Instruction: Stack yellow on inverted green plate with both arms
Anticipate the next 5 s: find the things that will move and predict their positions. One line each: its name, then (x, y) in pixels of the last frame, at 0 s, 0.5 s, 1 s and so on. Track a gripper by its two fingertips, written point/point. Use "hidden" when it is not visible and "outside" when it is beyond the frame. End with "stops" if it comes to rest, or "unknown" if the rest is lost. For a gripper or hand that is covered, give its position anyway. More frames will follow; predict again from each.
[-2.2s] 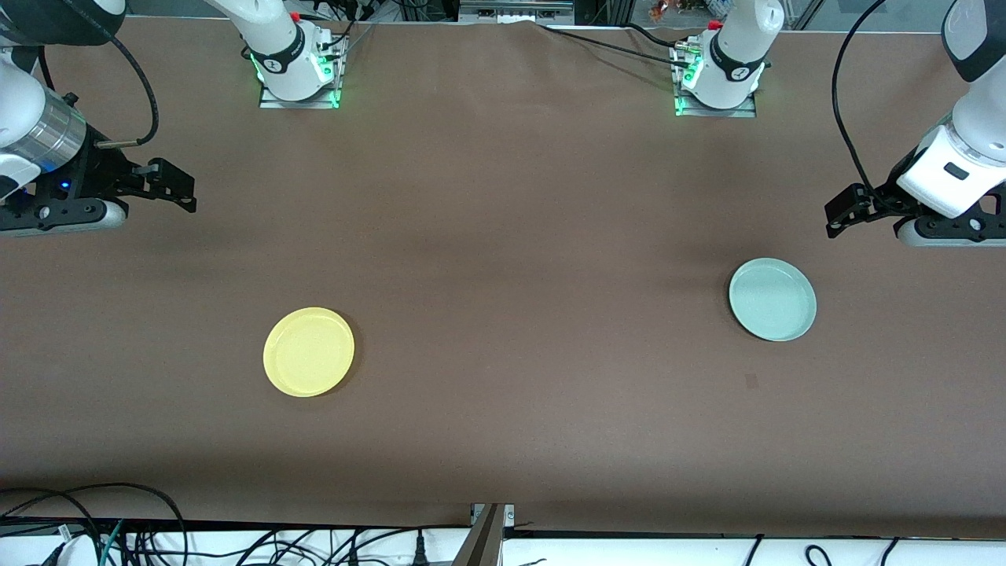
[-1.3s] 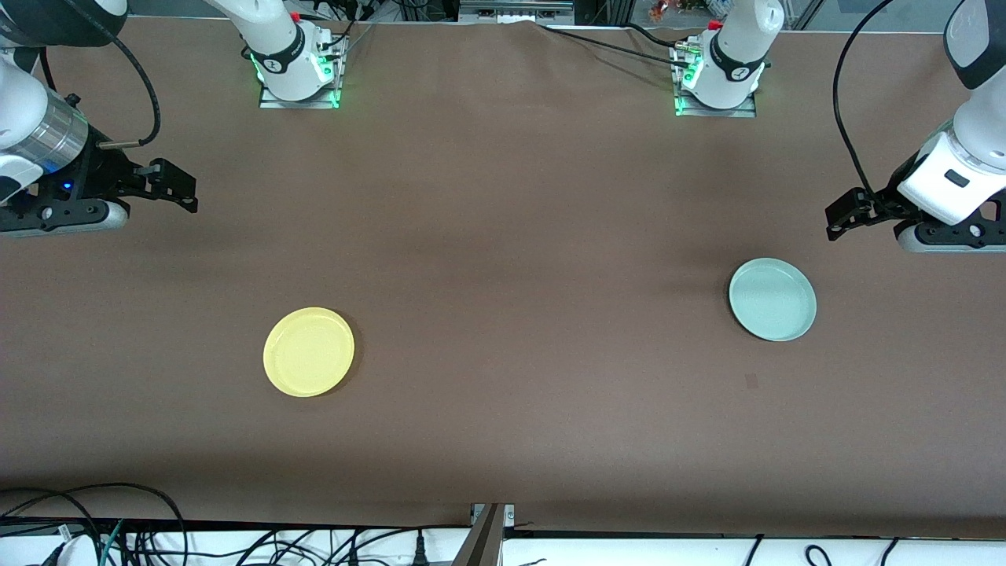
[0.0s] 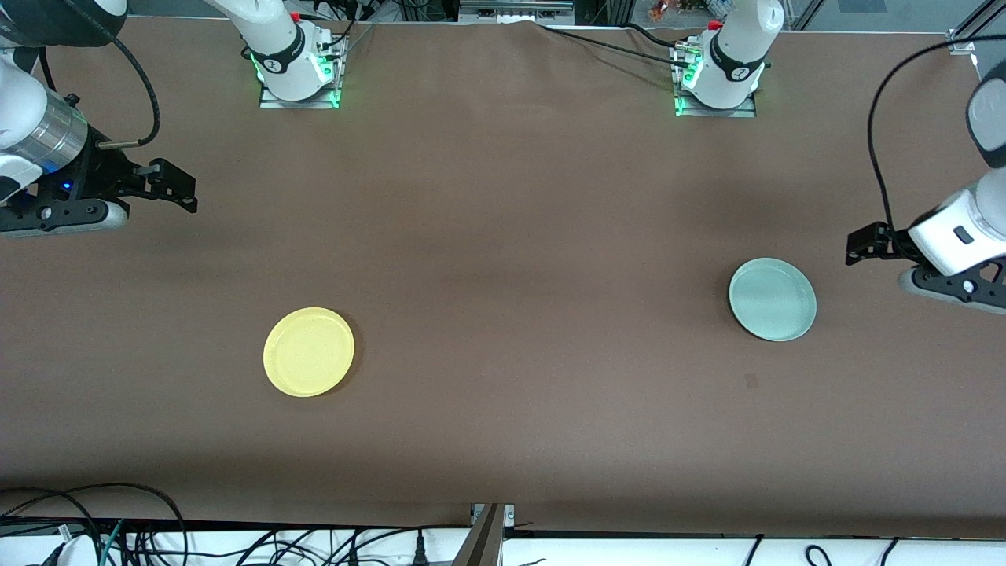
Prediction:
pale green plate: (772, 299) (772, 299) (772, 299) (774, 297) (777, 294) (779, 293) (771, 298) (743, 303) (669, 302) (620, 287) (572, 272)
robot's left gripper: (851, 259)/(910, 274) (845, 298)/(893, 319) (811, 305)/(855, 327) (800, 308)/(836, 334) (802, 312)/(821, 327) (809, 319)/(814, 323) (811, 322)/(814, 326) (798, 328)/(802, 332) (701, 303)/(705, 306) (617, 274)/(620, 275) (581, 262)/(583, 263)
robot's right gripper: (129, 214)/(191, 208) (129, 214)/(191, 208) (137, 230)/(198, 225) (153, 266)/(211, 261) (194, 304)/(246, 300) (200, 312)/(250, 308) (200, 319)/(249, 316) (229, 349)/(274, 348) (238, 348)/(280, 348) (243, 349)/(283, 350) (257, 351)/(274, 351)

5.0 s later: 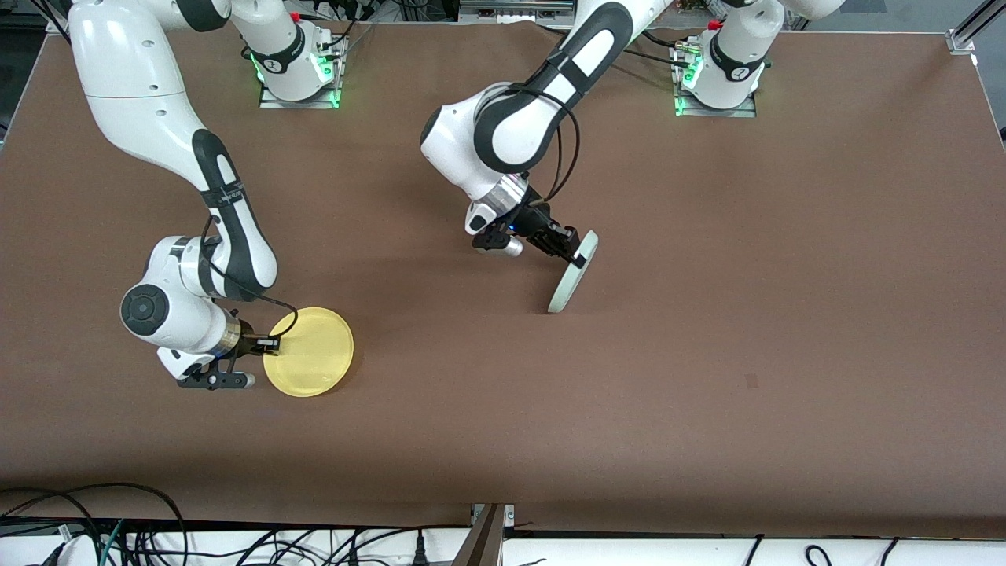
yellow plate: (308, 351) (303, 355) (303, 361) (318, 356) (386, 319) (459, 279) (532, 239) (528, 251) (522, 261) stops
pale green plate: (572, 272) (555, 269) (527, 269) stops
robot's left gripper: (581, 263)/(584, 263) (534, 252)/(548, 254) (468, 241)/(509, 248) (537, 292)/(585, 290) (693, 282)/(754, 284) (827, 264)/(895, 262) (844, 211)/(912, 208) (849, 210)/(913, 211) (847, 209)/(911, 211) (844, 209)/(909, 212) (837, 209)/(901, 212)
robot's right gripper: (257, 351)/(274, 351) (260, 355)/(263, 355) (260, 359)/(262, 359) (272, 352)/(273, 352) (340, 330)/(341, 330) (428, 276)/(429, 276) (491, 234)/(492, 234) (482, 252)/(483, 252) (475, 252)/(490, 255) (440, 257)/(478, 266) (315, 268)/(359, 282)

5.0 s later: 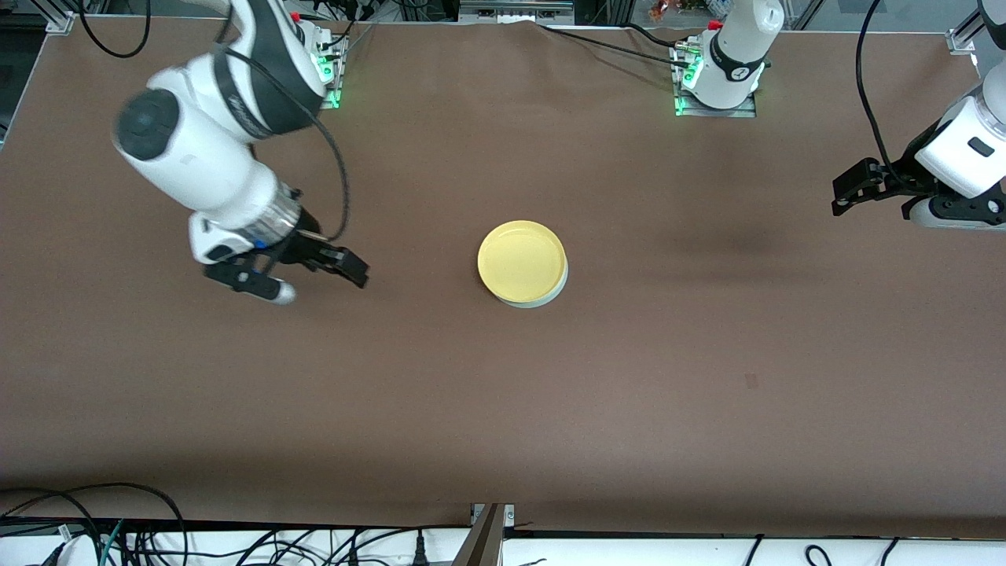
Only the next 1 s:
robot's right gripper: (319, 268)/(363, 283) (235, 228)/(288, 231) (189, 178)/(248, 179)

